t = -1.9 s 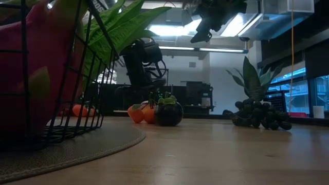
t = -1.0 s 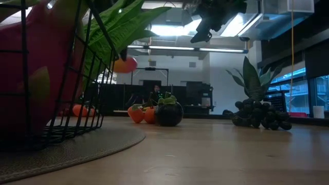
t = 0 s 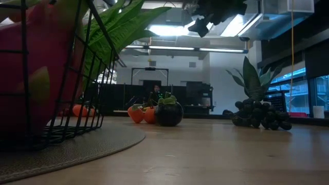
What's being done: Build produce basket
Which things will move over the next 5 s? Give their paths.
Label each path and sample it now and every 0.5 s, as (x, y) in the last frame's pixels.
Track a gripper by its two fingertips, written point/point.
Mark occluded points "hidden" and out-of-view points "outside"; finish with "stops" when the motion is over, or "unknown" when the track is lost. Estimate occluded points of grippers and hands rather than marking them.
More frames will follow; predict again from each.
robot's left gripper: (42, 25)/(37, 9) (2, 8)/outside outside outside outside outside (1, 58)/outside (2, 58)/outside outside outside (44, 28)/(59, 15)
robot's right gripper: (198, 15)/(189, 29) (198, 9)/(187, 24) (200, 2)/(185, 18) stops

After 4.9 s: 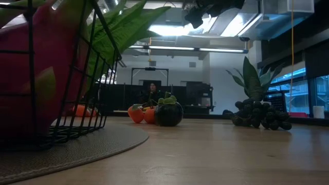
dark grape bunch: (260, 115) (260, 115) (260, 115) (260, 115) (260, 115) (261, 115) (263, 116) (240, 95) (206, 41) hidden hidden
robot's left gripper: (35, 29)/(49, 14) (58, 35)/(77, 28) (66, 39)/(84, 34) (70, 41)/(87, 35) (81, 39)/(95, 33) (84, 40)/(95, 34) (84, 39)/(95, 33) (82, 40)/(93, 33) (84, 38)/(95, 33) (95, 29)/(104, 20) (117, 14)/(122, 3)
robot's right gripper: (201, 3)/(186, 17) (201, 2)/(185, 17) outside/(185, 17) (213, 40)/(216, 52) (242, 73)/(254, 79) (246, 101)/(263, 103) (241, 116)/(258, 118) (232, 106)/(233, 106) (195, 48)/(197, 49) (161, 7)/(162, 8) outside

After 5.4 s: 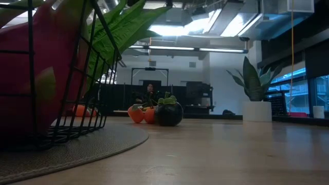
robot's left gripper: (127, 2)/outside outside outside outside outside outside outside outside (32, 23)/(32, 23) (38, 58)/(37, 55) (35, 67)/(32, 59)

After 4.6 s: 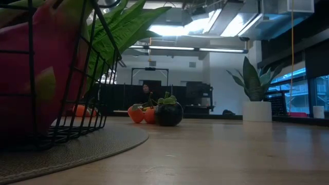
robot's left gripper: (37, 61)/(36, 57) (36, 67)/(32, 59) (34, 49)/(29, 40) (56, 24)/(56, 17) (62, 35)/(68, 32) (54, 47)/(62, 46) (65, 55)/(73, 55) (71, 77)/(77, 77) (61, 93)/(68, 94) (59, 104)/(66, 106) (59, 108)/(66, 110)
robot's right gripper: outside outside outside outside outside (194, 18)/(196, 24) (218, 30)/(219, 35) (218, 30)/(219, 35) (215, 29)/(216, 34) (212, 28)/(213, 33) (212, 28)/(213, 33)

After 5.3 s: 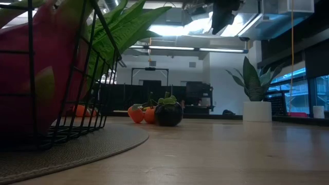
robot's left gripper: (60, 109)/(65, 110) (64, 109)/(64, 110) (65, 87)/(65, 87) (65, 51)/(65, 51) (57, 11)/(57, 11) outside outside outside (50, 34)/(50, 34) (67, 43)/(67, 43) (73, 48)/(71, 44)
robot's right gripper: (212, 28)/(213, 33) (212, 28)/(213, 33) (212, 28)/(212, 33) (210, 27)/(211, 33) (209, 27)/(210, 32) (210, 15)/(209, 23) outside/(206, 9) stops

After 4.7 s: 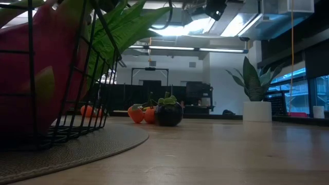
dark purple mangosteen: (169, 112) (169, 112) (169, 112) (169, 112) (169, 112) (169, 112) (169, 112) (171, 112) (183, 111) (189, 101) (186, 86)
robot's left gripper: (71, 46)/(70, 45) (68, 45)/(67, 41) (67, 32)/(67, 29) (84, 22)/(86, 20) (80, 17)/(81, 14) (79, 14)/(80, 11) stops
robot's right gripper: outside/(206, 9) outside/(207, 10) outside/(214, 5) outside (219, 9)/(218, 21) (183, 70)/(184, 72) (170, 92)/(170, 93) (164, 96)/(164, 97) (163, 103)/(163, 104) (164, 100)/(164, 100) (172, 67)/(172, 67)

